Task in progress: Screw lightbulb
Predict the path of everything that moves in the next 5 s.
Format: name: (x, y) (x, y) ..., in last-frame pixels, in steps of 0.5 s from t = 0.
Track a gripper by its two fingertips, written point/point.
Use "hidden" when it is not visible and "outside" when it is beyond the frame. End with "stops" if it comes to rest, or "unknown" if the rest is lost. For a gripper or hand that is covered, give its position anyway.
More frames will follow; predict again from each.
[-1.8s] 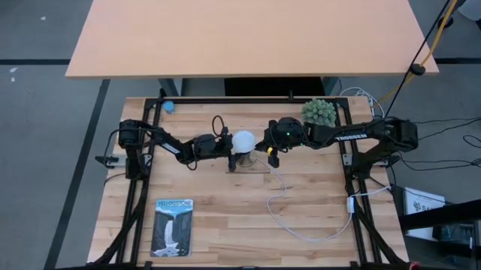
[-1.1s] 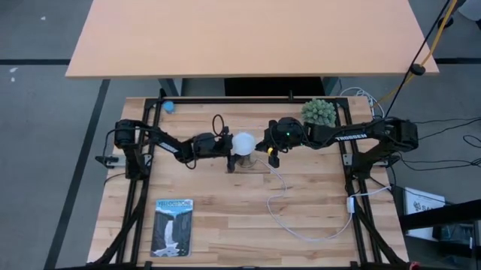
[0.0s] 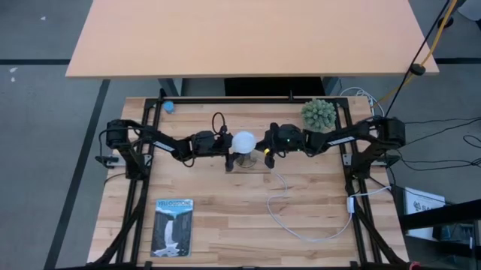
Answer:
robot's right gripper: (253, 147)/(253, 145) (250, 150)/(250, 148) (250, 145)/(250, 145) (249, 146)/(249, 146) (249, 146)/(249, 146) (249, 146)/(249, 146) (249, 148)/(249, 148) (249, 155)/(249, 155) (251, 153)/(251, 153) (249, 145)/(249, 145) (251, 144)/(251, 144)

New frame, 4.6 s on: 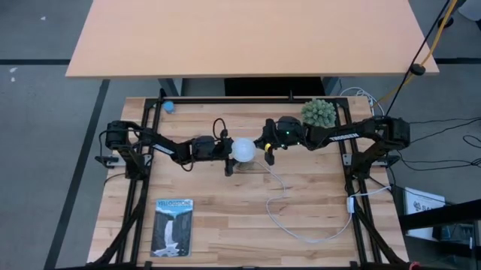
robot's right gripper: (250, 144)/(250, 144) (251, 144)/(251, 144) (251, 145)/(251, 145) (251, 143)/(251, 143) (253, 146)/(253, 146) (248, 145)/(248, 145) (248, 148)/(248, 148) (249, 149)/(249, 149) (249, 152)/(249, 152) stops

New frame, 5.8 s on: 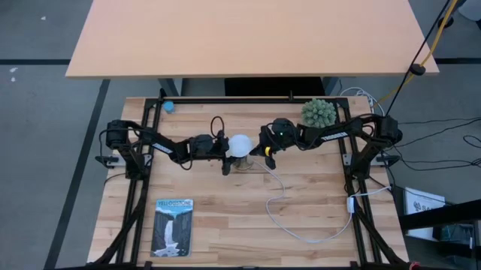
robot's left gripper: (242, 147)/(244, 157) (235, 144)/(237, 154) (229, 150)/(231, 159) (230, 160)/(230, 160) (238, 166)/(238, 166) (238, 158)/(238, 158) (238, 156)/(238, 156) stops
robot's right gripper: (249, 153)/(249, 153) (251, 155)/(251, 155) (252, 154)/(252, 154) (252, 151)/(252, 151) (260, 144)/(260, 144) (251, 144)/(251, 144) (248, 144)/(248, 144) (248, 141)/(248, 141) (244, 142)/(244, 142) (244, 146)/(244, 146) (246, 149)/(246, 149)

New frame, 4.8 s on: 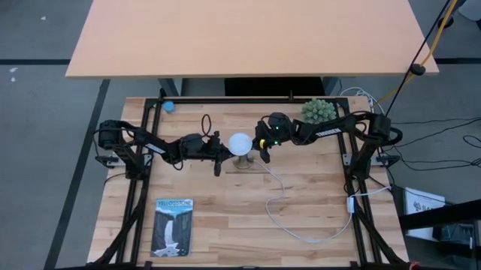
white lightbulb: (240, 145) (240, 144) (240, 144) (238, 146) (241, 155) (235, 195) (230, 217) (228, 223) (227, 226) (225, 229) (225, 229)
robot's left gripper: (238, 154)/(238, 154) (238, 153)/(238, 153) (238, 153)/(238, 153) (237, 152)/(237, 152) (237, 149)/(237, 149) (236, 148)/(236, 148) (236, 148)/(236, 148) (237, 151)/(237, 151) (238, 151)/(238, 152) (236, 143)/(239, 151) (236, 147)/(237, 155)
robot's right gripper: (245, 147)/(245, 147) (249, 148)/(249, 148) (246, 143)/(246, 143) (245, 148)/(245, 148) (247, 153)/(247, 153) (248, 153)/(248, 153) (257, 150)/(257, 150) (257, 158)/(257, 158) (254, 160)/(254, 160) (254, 162)/(254, 162) (256, 166)/(256, 166)

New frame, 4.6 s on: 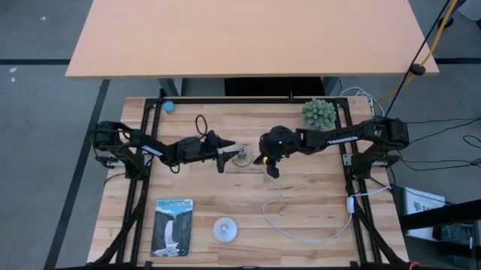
white lightbulb: (225, 229) (225, 229) (225, 229) (225, 230) (225, 230) (226, 229) (226, 229) (227, 229) (253, 201) (251, 195) (251, 195)
robot's left gripper: (236, 142)/(239, 151) (233, 149)/(235, 157) (210, 184)/(212, 192) (225, 209)/(227, 217) (239, 173)/(244, 180) (219, 166)/(224, 174) (216, 194)/(220, 200) (229, 204)/(233, 208) (234, 176)/(239, 179) (221, 178)/(225, 181) (213, 181)/(217, 183)
robot's right gripper: (254, 163)/(254, 163) (257, 166)/(257, 166) (257, 166)/(257, 166) (257, 166)/(257, 166) (257, 166)/(257, 166) (259, 172)/(259, 172) (266, 188)/(266, 188) (267, 202)/(267, 202) (269, 206)/(269, 206) (280, 204)/(280, 204) (271, 202)/(271, 202)

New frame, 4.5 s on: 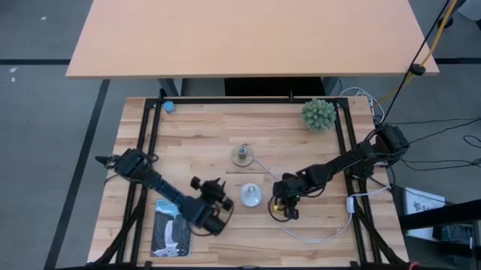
white lightbulb: (251, 195) (251, 195) (251, 195) (251, 194) hidden hidden hidden (254, 181) stops
robot's left gripper: (221, 178)/(225, 181) (213, 181)/(217, 183) (218, 183)/(220, 185) (218, 185)/(221, 187) (218, 186)/(220, 188) (218, 188)/(220, 190) (217, 191)/(219, 192) (216, 194)/(218, 196) stops
robot's right gripper: (280, 204)/(280, 204) (271, 202)/(271, 202) (253, 207)/(252, 204) (254, 200)/(247, 193) (255, 185)/(250, 180) (254, 181)/(251, 176) (256, 172)/(255, 167) (267, 174)/(267, 168) (270, 184)/(271, 180) (260, 187)/(262, 177) (244, 180)/(247, 169)

